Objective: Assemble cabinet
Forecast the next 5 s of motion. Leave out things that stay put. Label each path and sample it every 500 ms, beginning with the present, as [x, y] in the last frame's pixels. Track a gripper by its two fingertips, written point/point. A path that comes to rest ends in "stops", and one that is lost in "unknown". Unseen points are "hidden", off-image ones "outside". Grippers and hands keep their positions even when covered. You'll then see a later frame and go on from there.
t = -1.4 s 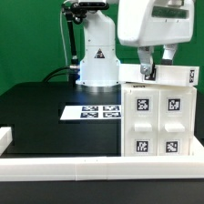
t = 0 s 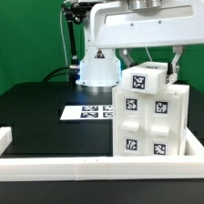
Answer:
white rectangular cabinet top: [149, 77] [152, 78] [154, 79] [156, 79] stops
white two-door cabinet body: [150, 124] [152, 125] [155, 125] [157, 126] stops
gripper: [137, 74]/[169, 73] [144, 74]/[168, 74] [154, 73]/[161, 76] [161, 75]/[155, 78] [160, 68]/[158, 70] [156, 64]/[162, 65] [155, 58]/[187, 58] [148, 60]/[188, 56] [149, 64]/[186, 56] [150, 63]/[173, 58] [152, 73]/[169, 66]

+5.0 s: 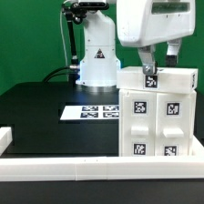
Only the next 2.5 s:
gripper: [152, 73]/[169, 66] [150, 79]/[166, 73] [145, 78]/[171, 74] [138, 78]/[173, 75] [140, 77]/[172, 76] [149, 76]/[169, 78]

